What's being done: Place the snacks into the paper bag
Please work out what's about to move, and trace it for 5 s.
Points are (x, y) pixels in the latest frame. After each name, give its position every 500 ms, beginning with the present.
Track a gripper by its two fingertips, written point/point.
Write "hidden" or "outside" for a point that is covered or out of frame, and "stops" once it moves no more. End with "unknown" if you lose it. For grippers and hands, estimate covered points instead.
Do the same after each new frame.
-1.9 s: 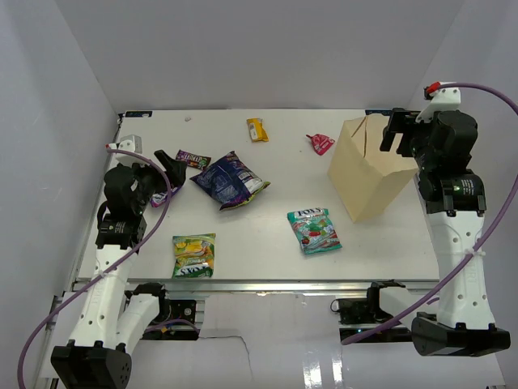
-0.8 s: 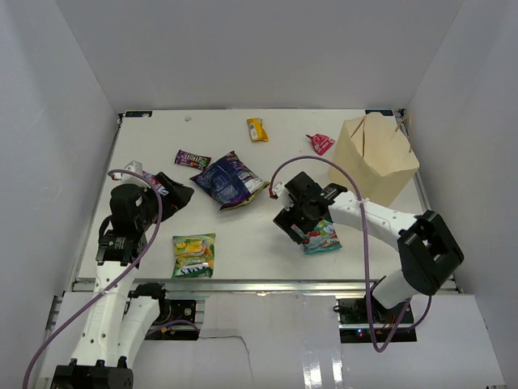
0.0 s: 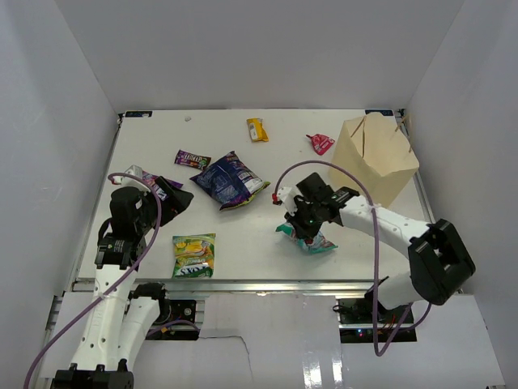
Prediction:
teal Fox's candy packet: (308, 239) (334, 136) (368, 115) (384, 130) hidden hidden hidden hidden hidden hidden hidden
large dark blue chip bag: (230, 182) (230, 182) (230, 182) (230, 182) (230, 182) (230, 182) (231, 182) (232, 182) (236, 203) (233, 196) (232, 194)
robot's left gripper: (172, 207)/(191, 194) (173, 206)/(192, 194) (177, 203)/(196, 191) (179, 201)/(198, 190) (183, 200)/(201, 189) (196, 203)/(209, 186) (216, 207)/(227, 189) (227, 192)/(229, 190) (229, 201)/(231, 201) (230, 188)/(231, 186) (233, 186)/(235, 183)
robot's right gripper: (299, 234)/(300, 234) (320, 137)/(320, 136) (390, 88)/(391, 87) (384, 124)/(385, 124) (381, 139)/(396, 131) (331, 136)/(346, 116) (309, 163)/(324, 142) (290, 179)/(303, 161) (252, 193)/(266, 188) (246, 222)/(248, 193) (240, 204)/(249, 177)

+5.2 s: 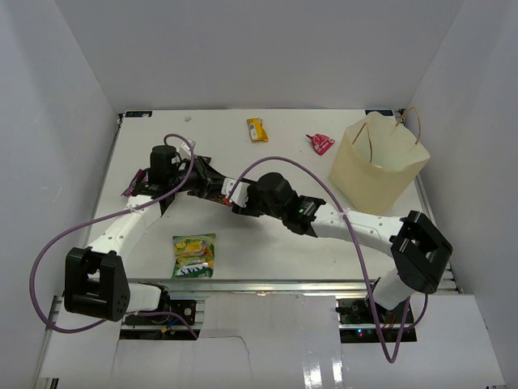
large dark blue chip bag: (231, 194) (239, 189) (277, 147) (368, 56) (393, 88) (394, 120) (397, 128) (400, 136) (395, 144) (390, 153) (383, 160)
robot's left gripper: (233, 185)/(234, 182) (225, 165)/(232, 155) (199, 157)/(212, 150) (199, 176)/(212, 168) (200, 181)/(214, 175) (200, 185)/(214, 179) (201, 186)/(214, 180) (202, 187)/(216, 181) (203, 188)/(216, 183) (203, 189)/(217, 183) (188, 202)/(205, 191)
robot's right gripper: (241, 200)/(245, 187) (251, 196)/(252, 193) (275, 147)/(276, 145) (394, 58)/(397, 57) (401, 99)/(404, 98) (402, 121)/(405, 120) (408, 129)/(410, 128) (417, 135)/(419, 133) (413, 143)/(416, 142) (392, 146)/(415, 125) (335, 147)/(349, 115)

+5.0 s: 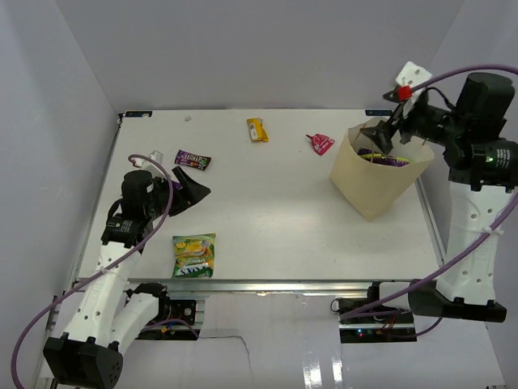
green and yellow Fox's candy packet: (193, 256) (193, 256) (193, 256) (189, 256) (245, 176) (369, 63) (395, 124) hidden hidden hidden hidden
robot's left gripper: (192, 198)/(209, 189) (161, 220)/(176, 202) (149, 205)/(165, 191) (153, 207)/(169, 193) (172, 202)/(188, 191) (191, 186)/(207, 178) (198, 183)/(214, 177) (198, 186)/(214, 181) (186, 197)/(204, 185) (156, 202)/(170, 181) (141, 200)/(149, 186)
robot's right gripper: (359, 128)/(380, 97) (250, 229)/(259, 209) (197, 261)/(218, 251) (194, 250)/(194, 250) (245, 172)/(245, 172) (374, 62)/(375, 61) (399, 121)/(400, 121) (374, 154)/(383, 144) (384, 113)/(415, 91) (318, 158)/(330, 130) (310, 168)/(320, 143)

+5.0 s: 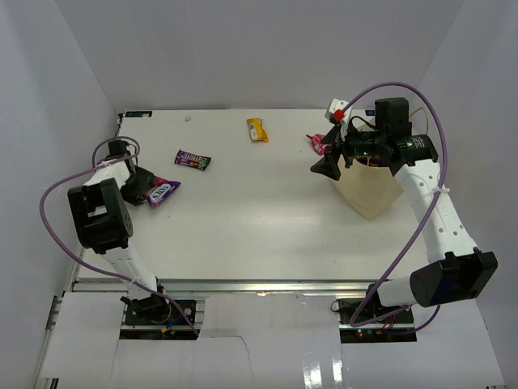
purple and pink Fox's candy packet: (155, 189) (164, 179) (234, 183) (250, 190) (251, 192) (259, 191) (343, 93) (394, 108) (388, 144) (384, 149) (384, 149)
robot's left gripper: (140, 203)/(150, 186) (159, 183)/(160, 181) (249, 181)/(250, 180) (249, 189)/(251, 188) (251, 191)/(253, 190) (250, 193)/(256, 190) (221, 165)/(239, 168) (213, 173)/(235, 172) (210, 179)/(231, 173) (192, 193)/(202, 176) (186, 172)/(194, 156)
robot's right gripper: (310, 167)/(320, 142) (308, 170)/(317, 145) (251, 184)/(264, 174) (254, 183)/(270, 175) (253, 181)/(268, 174) (258, 178)/(259, 177) (348, 76)/(351, 73) (405, 91)/(409, 88) (383, 119)/(404, 97) (345, 108)/(364, 86) (317, 145)/(328, 125)

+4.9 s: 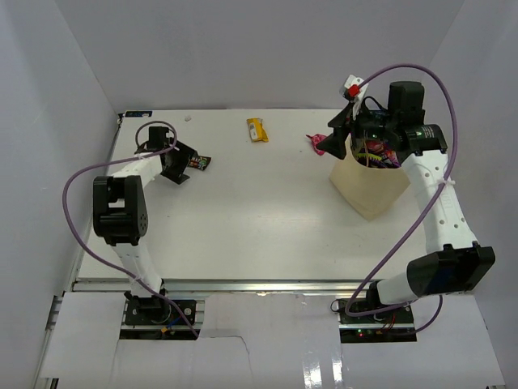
dark purple M&M's packet: (193, 160) (192, 160) (202, 168) (237, 181) (251, 186) (275, 156) (361, 90) hidden hidden hidden hidden
robot's left gripper: (187, 176)/(197, 158) (184, 167)/(188, 158) (195, 171)/(195, 171) (241, 182)/(241, 182) (248, 180)/(248, 180) (245, 173)/(252, 170) (235, 160)/(247, 159) (231, 149)/(244, 142) (237, 136)/(251, 128) (247, 135)/(261, 131) (254, 138)/(255, 138)
robot's right gripper: (316, 144)/(328, 124) (316, 154)/(327, 133) (294, 187)/(299, 164) (252, 199)/(264, 187) (250, 196)/(256, 191) (261, 186)/(262, 184) (355, 99)/(358, 97) (381, 134)/(386, 131) (371, 139)/(394, 123) (363, 148)/(384, 134) (362, 140)/(382, 122)

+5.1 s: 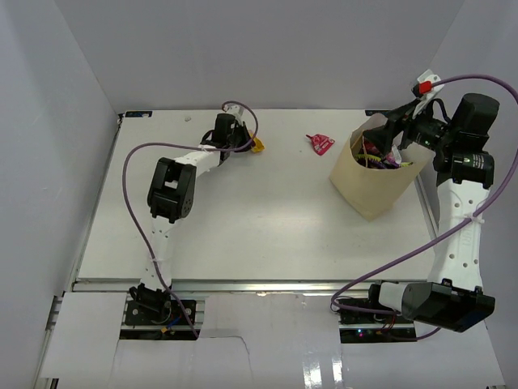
small yellow snack packet: (254, 141) (266, 156) (266, 175) (265, 180) (265, 182) (265, 184) (263, 184) (266, 182) (267, 172) (280, 147) (373, 106)
robot's left gripper: (254, 143)/(254, 143) (266, 154)/(266, 154) (269, 178)/(269, 178) (266, 180)/(266, 181) (269, 179)/(269, 179) (267, 180)/(268, 180) (268, 186)/(268, 186) (271, 187)/(271, 187) (270, 186)/(270, 186) (256, 178)/(269, 196) (246, 195)/(261, 208)
robot's right gripper: (364, 131)/(385, 114) (299, 145)/(312, 134) (269, 164)/(277, 165) (260, 170)/(268, 173) (262, 171)/(269, 176) (261, 159)/(268, 163) (266, 177)/(273, 182) (261, 174)/(265, 179) (264, 165)/(264, 166) (271, 138)/(272, 137) (375, 96)/(377, 94)

